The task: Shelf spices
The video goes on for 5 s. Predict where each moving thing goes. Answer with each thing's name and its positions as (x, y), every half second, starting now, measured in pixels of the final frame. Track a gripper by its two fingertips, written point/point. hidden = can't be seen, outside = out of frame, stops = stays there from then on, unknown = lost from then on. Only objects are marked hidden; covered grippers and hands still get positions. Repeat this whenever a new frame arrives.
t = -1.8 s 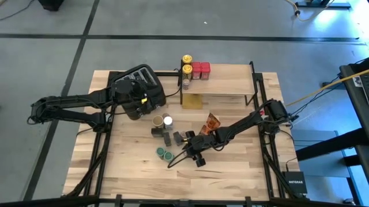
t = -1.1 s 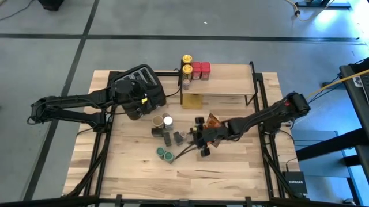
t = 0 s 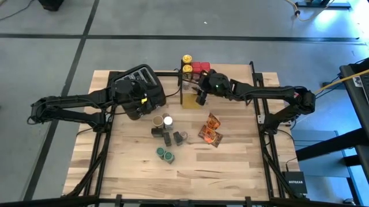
robot's right gripper: (192, 88)/(195, 82) (192, 86)/(196, 78) (195, 86)/(200, 77) (193, 78)/(198, 70) (195, 76)/(201, 68) (197, 85)/(202, 78) (194, 88)/(198, 80) (195, 84)/(198, 80) (196, 82)/(199, 79) (195, 81)/(200, 76) (203, 82)/(210, 75)

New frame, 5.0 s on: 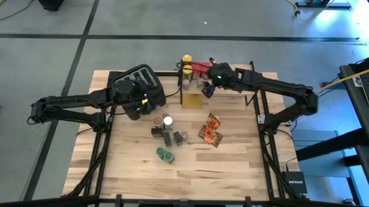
robot's right gripper: (203, 82)/(210, 75) (205, 91)/(211, 83) (201, 91)/(206, 83) (200, 92)/(205, 84) (198, 95)/(202, 87) (200, 92)/(205, 84) (198, 91)/(203, 83) (195, 96)/(199, 87) (198, 91)/(203, 82) stops

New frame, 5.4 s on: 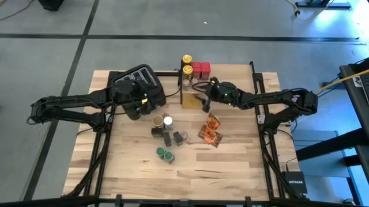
small clear spice jar: (183, 137) (183, 137) (183, 137) (183, 137) (183, 137) (183, 137) (187, 138) (188, 139) (188, 139) (190, 139) (191, 140)
robot's right gripper: (194, 96)/(197, 88) (191, 102)/(193, 92) (185, 97)/(188, 88) (184, 87)/(189, 78) (188, 101)/(191, 91) (190, 134)/(190, 124) (187, 138)/(186, 128) (183, 142)/(181, 133) (184, 134)/(183, 129) (190, 136)/(192, 131) (190, 141)/(193, 133)

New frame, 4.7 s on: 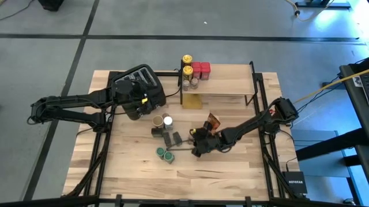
robot's right gripper: (190, 139)/(193, 134) (188, 142)/(192, 132) (194, 140)/(194, 130) (192, 141)/(191, 132) (192, 151)/(189, 142) (191, 151)/(189, 142) (188, 144)/(187, 135) (189, 149)/(188, 141) (190, 153)/(188, 144) (183, 155)/(181, 146) (184, 153)/(180, 142)

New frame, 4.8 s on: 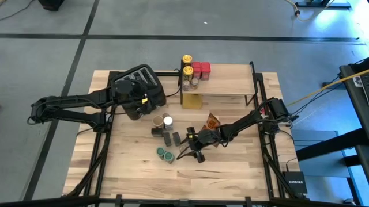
small clear spice jar: (185, 143) (185, 143) (185, 142) (189, 130) (198, 102) (203, 85) stops
robot's right gripper: (183, 155)/(180, 144) (183, 155)/(179, 145) (182, 152)/(179, 145) (184, 139)/(184, 132) (197, 99)/(201, 92) (201, 85)/(206, 80) (200, 86)/(206, 79) (208, 91)/(213, 83) (202, 90)/(207, 83) (201, 88)/(206, 81) (207, 91)/(212, 83)

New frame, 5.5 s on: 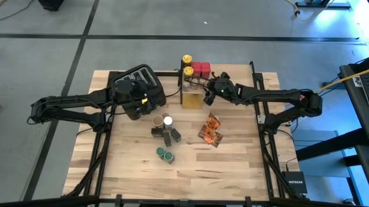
orange spice packet: (213, 122) (213, 122) (213, 122) (213, 121) (213, 121) (213, 121) (216, 121) (222, 120) stops
robot's left gripper: (158, 87)/(162, 97) (158, 87)/(162, 97) (158, 87)/(162, 97) (159, 87)/(163, 97) (159, 88)/(163, 97) (159, 88)/(163, 97) (159, 87)/(163, 97) (159, 87)/(163, 97) (161, 90)/(164, 100) (163, 94)/(167, 104) (165, 97)/(168, 107)
robot's right gripper: (204, 88)/(209, 81) (203, 93)/(208, 85) (197, 120)/(199, 111) (196, 131)/(198, 121) (208, 120)/(211, 111) (214, 121)/(218, 112) (225, 114)/(231, 106) (223, 113)/(229, 106) (195, 127)/(199, 117) (176, 134)/(178, 125) (190, 131)/(191, 122)

